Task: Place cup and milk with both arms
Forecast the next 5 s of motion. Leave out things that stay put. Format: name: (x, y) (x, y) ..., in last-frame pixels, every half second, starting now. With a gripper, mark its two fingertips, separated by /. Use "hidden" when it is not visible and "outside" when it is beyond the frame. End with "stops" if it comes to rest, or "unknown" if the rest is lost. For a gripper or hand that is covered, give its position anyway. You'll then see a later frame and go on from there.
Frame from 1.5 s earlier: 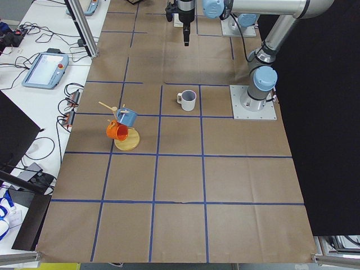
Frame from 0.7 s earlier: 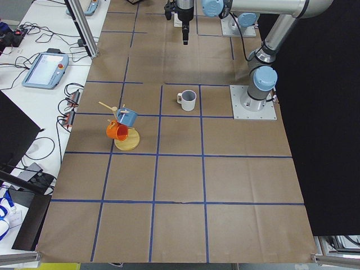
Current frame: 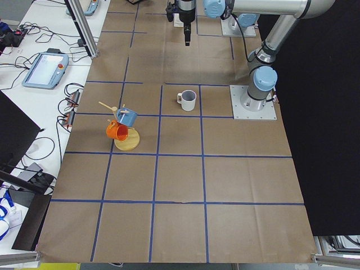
white mug: (188, 101) (188, 101) (188, 101) (188, 101) (188, 101) (188, 101) (188, 101) (188, 101) (188, 100) (177, 86) (166, 74)
robot's left gripper: (188, 46)/(187, 34) (189, 47)/(188, 36) (189, 47)/(189, 36) (191, 60)/(192, 49) (188, 89)/(189, 76) (189, 104)/(190, 92) (188, 107)/(189, 95) (189, 108)/(190, 98) (189, 104)/(190, 103) (179, 90)/(179, 89) (164, 69)/(164, 68)

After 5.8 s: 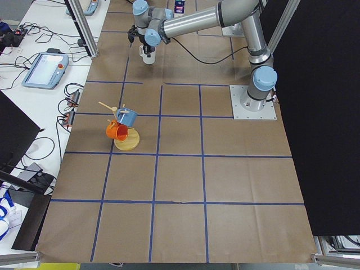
robot's left gripper: (149, 57)/(149, 56) (147, 57)/(147, 56) (147, 58)/(147, 57) (149, 60)/(148, 56) (149, 59)/(148, 49) (161, 47)/(162, 37) (182, 46)/(182, 35) (195, 47)/(196, 36) (197, 48)/(199, 37) stops
robot's right gripper: outside outside outside outside outside outside outside (175, 2)/outside (178, 6)/outside (179, 6)/(179, 1) (178, 3)/outside

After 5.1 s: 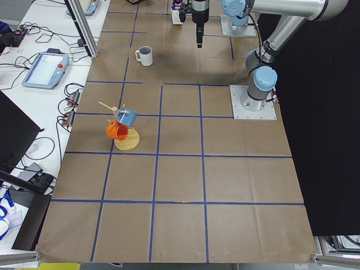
blue and white milk carton: (177, 11) (167, 11) (155, 14) (149, 21) (147, 32) (146, 39) stops
robot's right gripper: (177, 2)/outside outside outside (145, 20)/(146, 16) (145, 32)/(146, 29) (146, 36)/(147, 30) (149, 23)/(150, 14) (163, 1)/outside outside stops

